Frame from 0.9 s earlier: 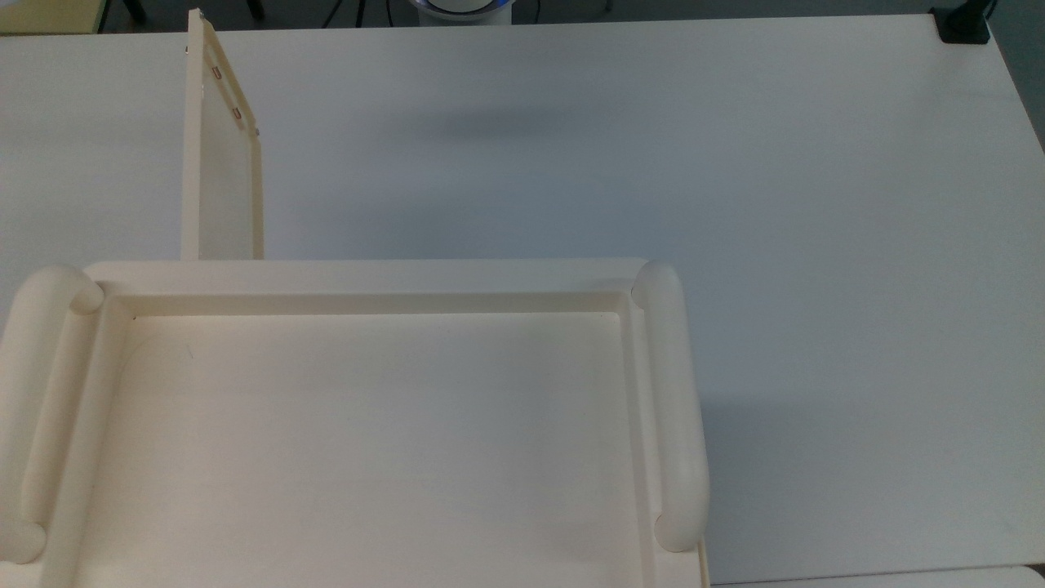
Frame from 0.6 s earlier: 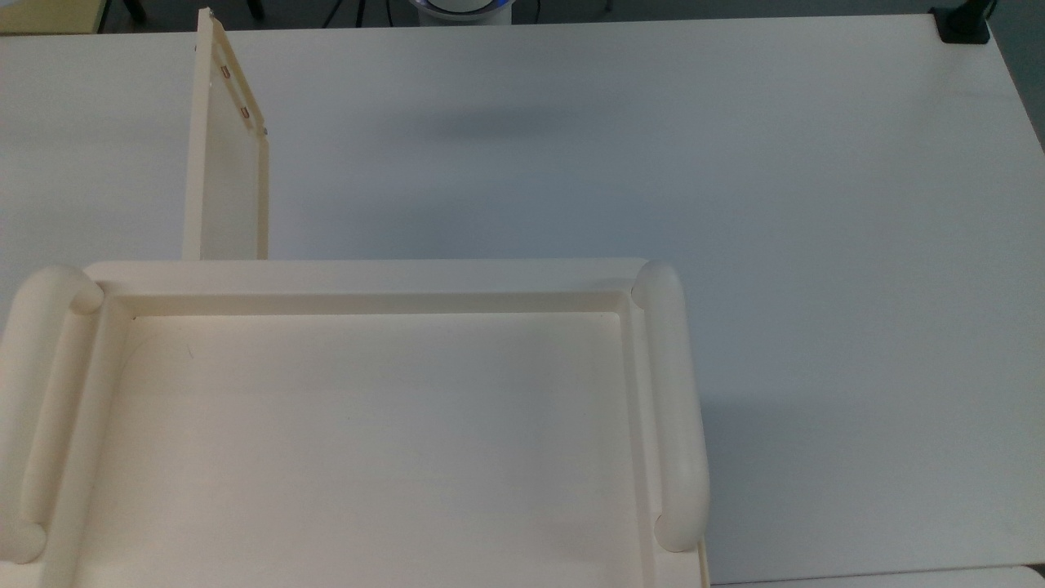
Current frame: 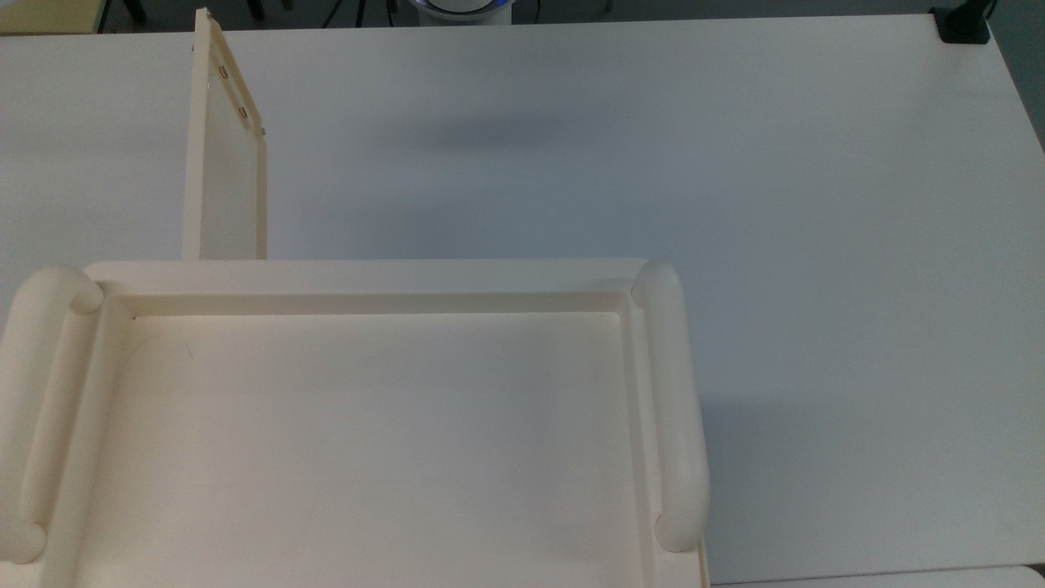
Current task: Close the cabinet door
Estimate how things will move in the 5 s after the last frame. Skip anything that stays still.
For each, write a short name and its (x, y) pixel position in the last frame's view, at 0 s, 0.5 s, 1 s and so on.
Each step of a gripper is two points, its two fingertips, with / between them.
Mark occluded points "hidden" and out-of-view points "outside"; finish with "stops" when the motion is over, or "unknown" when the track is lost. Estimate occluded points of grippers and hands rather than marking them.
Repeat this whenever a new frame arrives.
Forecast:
cream cabinet door: (225, 180) (225, 180) (225, 180) (226, 180) (269, 183) (342, 207) (403, 260) hidden hidden hidden hidden
gripper: (296, 13)/(392, 15) (298, 22)/(364, 21) (203, 34)/(227, 32) (118, 82)/(136, 79) (204, 141)/(211, 139) (357, 170)/(363, 168) (444, 263)/(451, 261) (480, 313)/(489, 312) (477, 335)/(487, 334) (461, 279)/(472, 279) (402, 76)/(442, 74)

